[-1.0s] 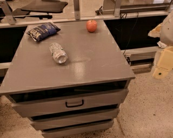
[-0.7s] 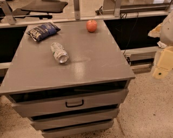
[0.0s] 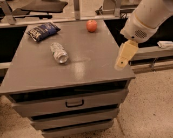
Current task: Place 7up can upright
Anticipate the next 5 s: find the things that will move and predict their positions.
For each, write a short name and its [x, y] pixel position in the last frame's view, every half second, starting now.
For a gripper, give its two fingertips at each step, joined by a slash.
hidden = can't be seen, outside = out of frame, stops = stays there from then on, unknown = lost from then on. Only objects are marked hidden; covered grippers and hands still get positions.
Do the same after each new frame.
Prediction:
robot gripper with yellow fingers: [118, 69]/[123, 33] [96, 60]/[108, 30] [85, 55]/[99, 27] [69, 51]/[88, 28] [52, 47]/[77, 28] [46, 48]/[73, 34] [44, 51]/[73, 40] [44, 53]/[73, 42] [44, 56]/[74, 42] [51, 56]/[68, 46] [55, 54]/[68, 46]

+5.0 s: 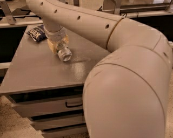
silver and green 7up can: [62, 51] [67, 48] [71, 49] [66, 40] [68, 35] [72, 32] [74, 33] [72, 37] [71, 41] [72, 45] [73, 49]
robot gripper with yellow fingers: [55, 54]/[68, 46] [58, 50]/[70, 40] [61, 49]/[71, 39] [56, 38]/[63, 30] [58, 32]/[64, 24] [63, 29]/[69, 21] [66, 30]/[71, 22] [64, 35]/[70, 25] [63, 40]/[69, 29] [64, 46]/[70, 31] [64, 52]/[71, 34]

